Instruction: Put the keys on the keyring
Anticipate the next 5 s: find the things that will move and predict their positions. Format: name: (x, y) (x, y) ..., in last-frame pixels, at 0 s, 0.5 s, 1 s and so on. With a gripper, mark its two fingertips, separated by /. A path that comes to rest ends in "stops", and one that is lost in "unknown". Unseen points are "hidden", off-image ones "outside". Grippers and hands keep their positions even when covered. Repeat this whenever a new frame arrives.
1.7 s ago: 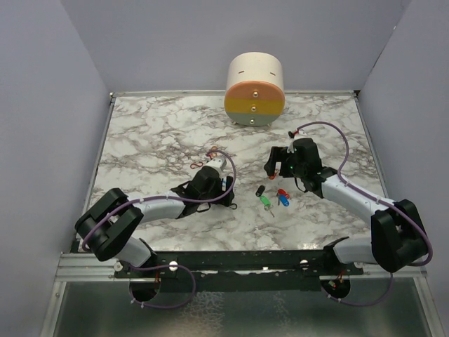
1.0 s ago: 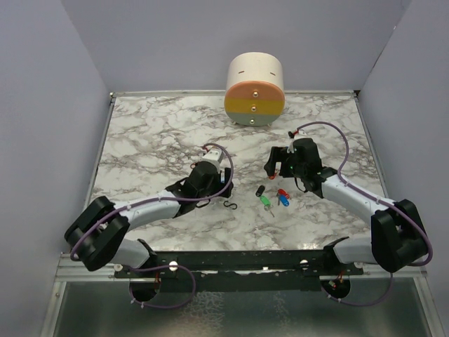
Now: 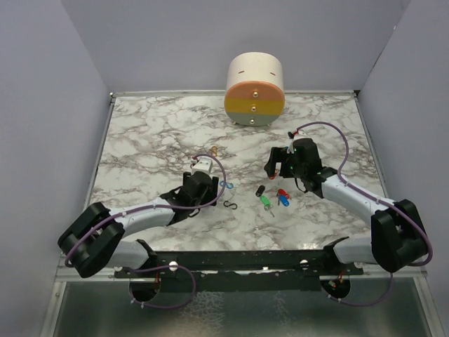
robot's left gripper: (198, 189)/(215, 193) (200, 191)/(215, 195) (206, 191)/(220, 195) (209, 192)/(222, 196) (209, 190)/(219, 192) (210, 190)/(215, 191) (212, 190)/(213, 190) (212, 181)/(212, 181) stops
robot's right gripper: (266, 167)/(285, 167) (266, 167)/(285, 167) (266, 167)/(285, 167) (266, 167)/(285, 167) (266, 167)/(286, 167) (266, 167)/(285, 167) (266, 167)/(286, 167) (266, 168)/(284, 168) (271, 168)/(282, 168) (273, 168)/(280, 168) (275, 166)/(280, 166)

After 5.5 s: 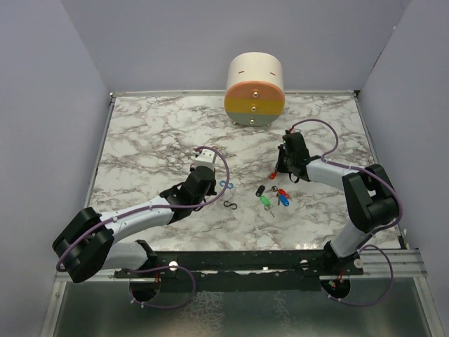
red-tagged key: (273, 175) (274, 171) (274, 166) (252, 173) (246, 173) stops
robot's left gripper: (212, 178)/(213, 178) (212, 178)/(213, 178) (223, 165)/(223, 165) (233, 159)/(233, 159) (237, 162)/(237, 162) (240, 162)/(240, 162) (241, 165)/(241, 165) stops
robot's right gripper: (277, 166)/(279, 166) (278, 166)/(279, 166) (270, 159)/(271, 159) (254, 166)/(254, 165) (245, 170)/(245, 169) stops

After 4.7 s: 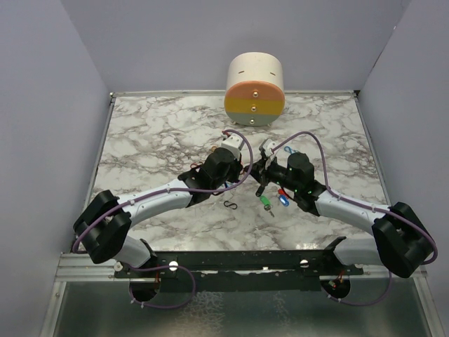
red-tagged key: (244, 171) (243, 173) (243, 173) hidden hidden (255, 159) (274, 154) (296, 159) hidden hidden hidden
orange S-shaped clip: (242, 171) (242, 171) (242, 170) hidden hidden (253, 161) (272, 155) hidden hidden hidden hidden
robot's left gripper: (241, 166)/(242, 166) (242, 165)/(242, 165) (241, 164)/(242, 164) (241, 162)/(242, 163) (231, 154)/(249, 159) (213, 153)/(239, 157) (211, 166)/(235, 171) (212, 168)/(236, 173) (212, 169)/(236, 173) (213, 172)/(236, 177) (213, 173)/(236, 178)
robot's right gripper: (244, 169)/(244, 168) (243, 169)/(244, 168) (242, 170)/(243, 169) (242, 171)/(242, 170) (242, 172)/(242, 171) (248, 159)/(249, 159) (280, 146)/(281, 146) (291, 146)/(302, 149) (277, 162)/(288, 161) (276, 176)/(286, 175) (267, 184)/(275, 182)

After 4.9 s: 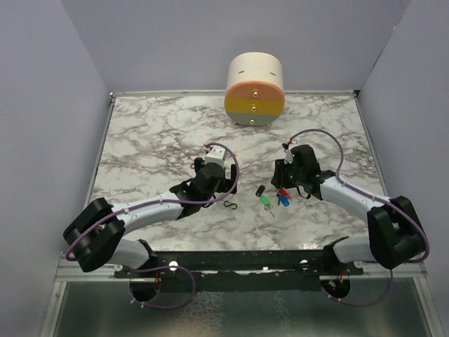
black-tagged key: (260, 190) (260, 190) (260, 190) (261, 190) (263, 187) (257, 179) (251, 180) (254, 177) (258, 171) (260, 168) (264, 168)
robot's left gripper: (213, 173)/(236, 178) (212, 173)/(236, 178) (212, 173)/(235, 178) (212, 173)/(235, 178) (212, 173)/(235, 178) (212, 173)/(235, 178) (211, 175)/(233, 180) (212, 181)/(232, 186) (215, 189)/(235, 195) (222, 187)/(241, 193) (230, 181)/(249, 187)
robot's right gripper: (271, 182)/(280, 180) (258, 184)/(266, 182) (260, 184)/(266, 183) (263, 182)/(265, 182) (265, 180)/(266, 179) (254, 172)/(255, 172) (248, 179)/(249, 179) (252, 171)/(253, 171) (256, 166)/(257, 166) (259, 163)/(260, 163) (264, 163)/(265, 163)

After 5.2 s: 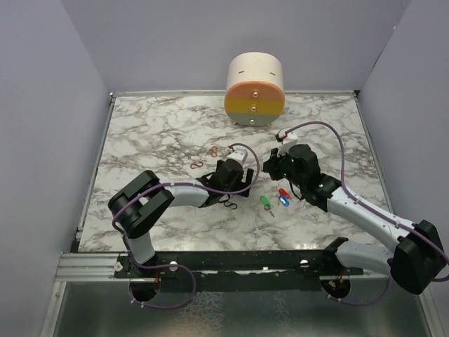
black-tagged key: (265, 168) (265, 168) (265, 168) (265, 170) (260, 173) (250, 180) (245, 180) (244, 179) (243, 178) (241, 179) (241, 181)
robot's left gripper: (231, 180)/(250, 186) (228, 179)/(242, 183) (229, 178)/(238, 180) (233, 178)/(234, 178) (231, 179)/(231, 179) (234, 169)/(234, 169) (236, 171)/(236, 171) stops
robot's right gripper: (264, 163)/(265, 163) (264, 163)/(265, 163) (264, 163)/(265, 163) (264, 163)/(265, 163) (262, 170)/(263, 169) (249, 176)/(250, 175) (243, 176)/(243, 175) (241, 174)/(242, 174) (240, 176)/(240, 176) stops

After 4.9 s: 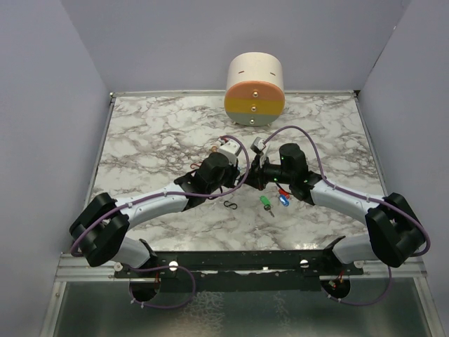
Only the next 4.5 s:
black-tagged key: (241, 180) (241, 184) (244, 186) (263, 165) (276, 160) (276, 167) stops
blue S-shaped clip: (239, 173) hidden (239, 186) (261, 164) (277, 157) stops
robot's left gripper: (238, 172)/(239, 172) (232, 168)/(242, 172) (221, 162)/(242, 168) (210, 175)/(233, 181) (209, 178)/(232, 183) stops
robot's right gripper: (239, 180)/(239, 179) (239, 181)/(240, 180) (242, 178)/(243, 177) (266, 156)/(267, 156) (278, 152)/(279, 152) (279, 149)/(289, 149) (279, 170)/(286, 170) (276, 181)/(283, 181) (276, 186)/(283, 186) (277, 187)/(280, 187)

